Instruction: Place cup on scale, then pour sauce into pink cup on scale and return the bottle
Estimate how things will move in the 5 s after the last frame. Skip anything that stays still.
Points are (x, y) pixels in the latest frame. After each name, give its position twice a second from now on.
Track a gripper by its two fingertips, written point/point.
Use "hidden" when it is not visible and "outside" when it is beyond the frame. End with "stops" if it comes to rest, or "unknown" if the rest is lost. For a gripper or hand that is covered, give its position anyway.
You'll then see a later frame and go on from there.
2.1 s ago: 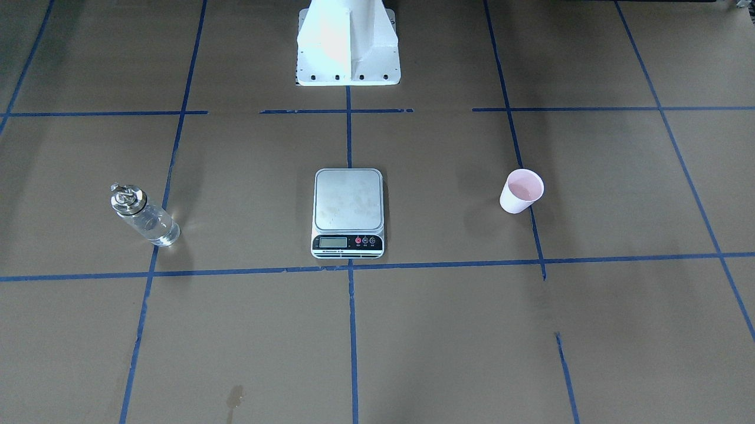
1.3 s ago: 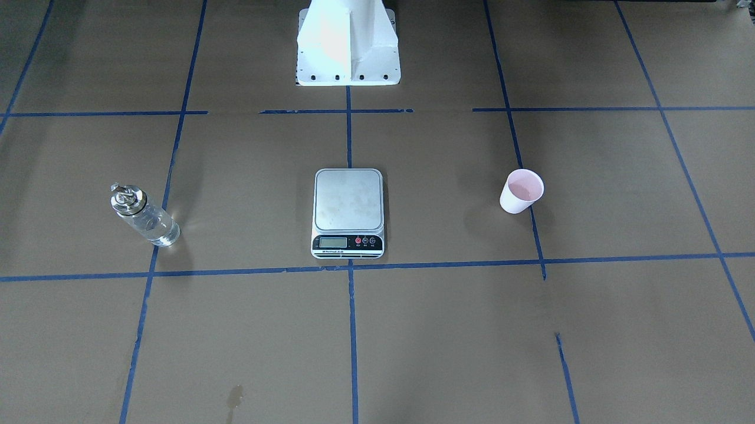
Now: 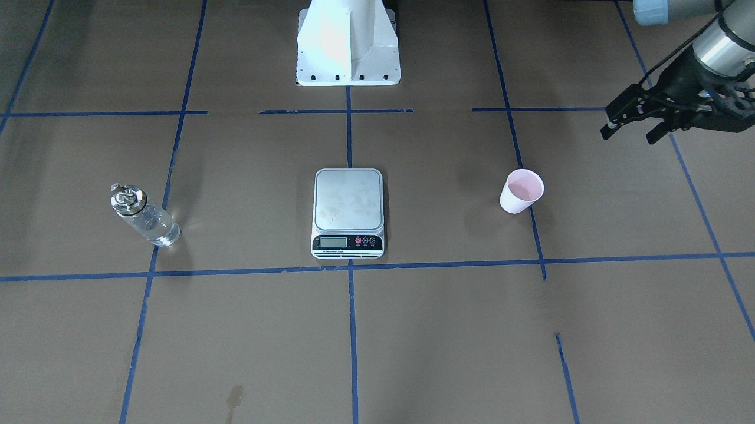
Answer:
pink cup: (520, 191) (520, 191) (520, 191) (520, 191) (520, 191) (520, 191) (520, 191) (520, 189) (494, 173) (469, 157) (435, 150)
robot's left gripper: (649, 141)/(606, 136) (597, 157)/(560, 158) (568, 176)/(532, 181) (560, 179)/(525, 183) (558, 180)/(523, 185) (557, 180)/(522, 185) (544, 184)/(530, 186) (538, 185)/(532, 186) (533, 170)/(531, 170) (507, 144)/(506, 145) (446, 145)/(445, 145)

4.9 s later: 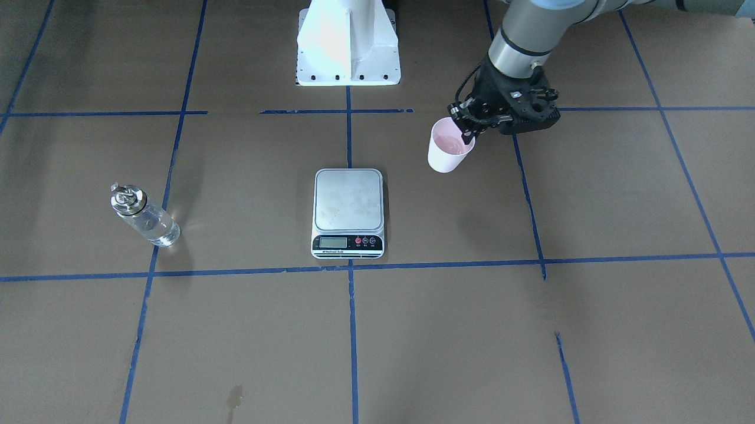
pink cup: (449, 145) (395, 165) (357, 180) (354, 183) stops
robot's left gripper: (465, 141)/(463, 141) (396, 160)/(395, 161) (372, 171)/(371, 172) (365, 174)/(364, 175) (367, 179)/(366, 179) (372, 176)/(358, 179) (395, 161)/(352, 169) (429, 160)/(383, 166) (475, 150)/(427, 155) (517, 141)/(466, 143) (544, 141)/(491, 141)
robot's right gripper: outside outside outside outside outside outside outside outside (51, 100)/outside (139, 97)/(86, 96) (141, 99)/(92, 102)

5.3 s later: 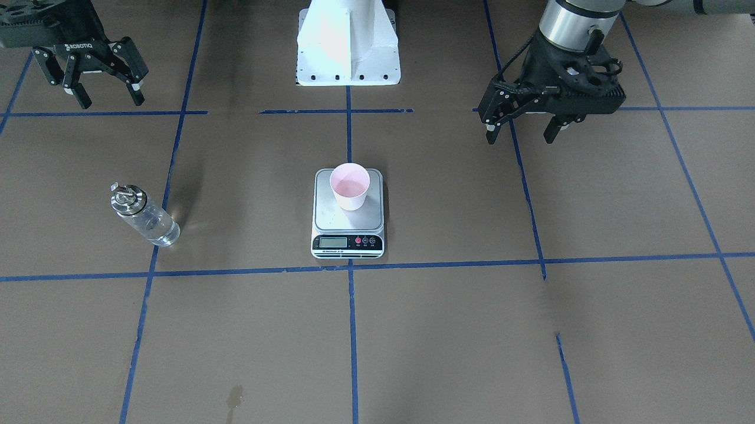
robot's right gripper: (142, 105)/(93, 109) (160, 119)/(111, 125) (171, 139)/(119, 143) (173, 157)/(124, 163) (164, 167)/(115, 173) (162, 171)/(111, 176) (165, 173)/(117, 178) (167, 182)/(120, 186) (169, 186)/(122, 190) stops

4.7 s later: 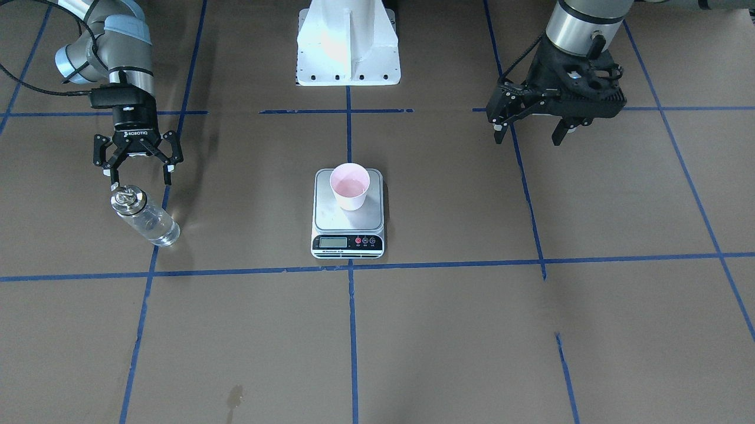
robot's right gripper: (168, 186)/(120, 190) (163, 191)/(115, 194) (173, 197)/(125, 201) (167, 202)/(119, 205) (167, 208)/(119, 210) (169, 214)/(120, 217) (176, 219)/(126, 222) (173, 222)/(124, 224) (172, 224)/(123, 226) (172, 225)/(132, 229) (169, 230)/(135, 235)

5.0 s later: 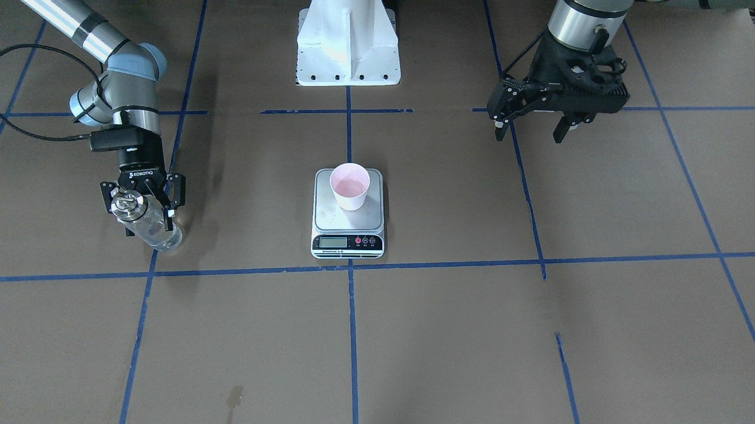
clear glass bottle with metal spout: (147, 220) (121, 237) (110, 245) (129, 234) (147, 223) (188, 205) (226, 192) (237, 193) (249, 193) (256, 192) (254, 189)
robot's left gripper: (553, 140)/(500, 137) (553, 138)/(499, 134) (554, 135)/(500, 132) (615, 137)/(557, 129) outside/(697, 157) outside outside outside outside outside outside
robot's right gripper: (169, 231)/(135, 235) (146, 250)/(107, 255) (131, 260)/(88, 265) (133, 246)/(86, 250) (158, 240)/(111, 241) (215, 222)/(175, 220) (252, 200)/(219, 194) (259, 197)/(232, 187) (268, 205)/(246, 192) (266, 206)/(249, 190) (262, 202)/(249, 183)

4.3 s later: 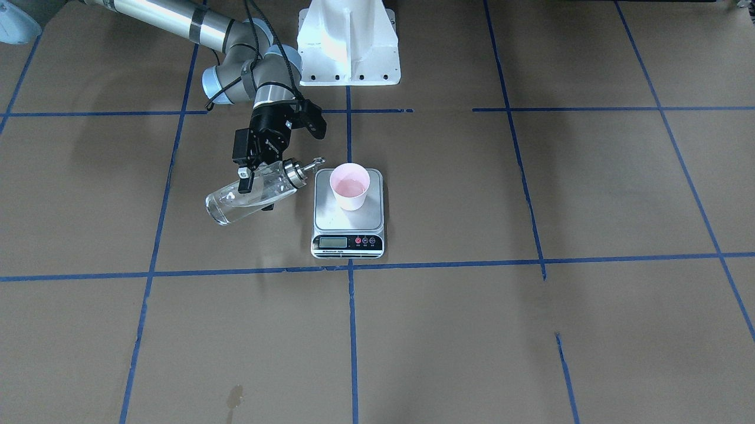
clear glass bottle with metal spout: (256, 193) (255, 190) (253, 187) (253, 184) (257, 181) stops
robot's right gripper: (267, 208)/(248, 193) (263, 203)/(249, 185) (259, 203)/(249, 183) (259, 202)/(251, 181) (262, 199)/(256, 178) stops

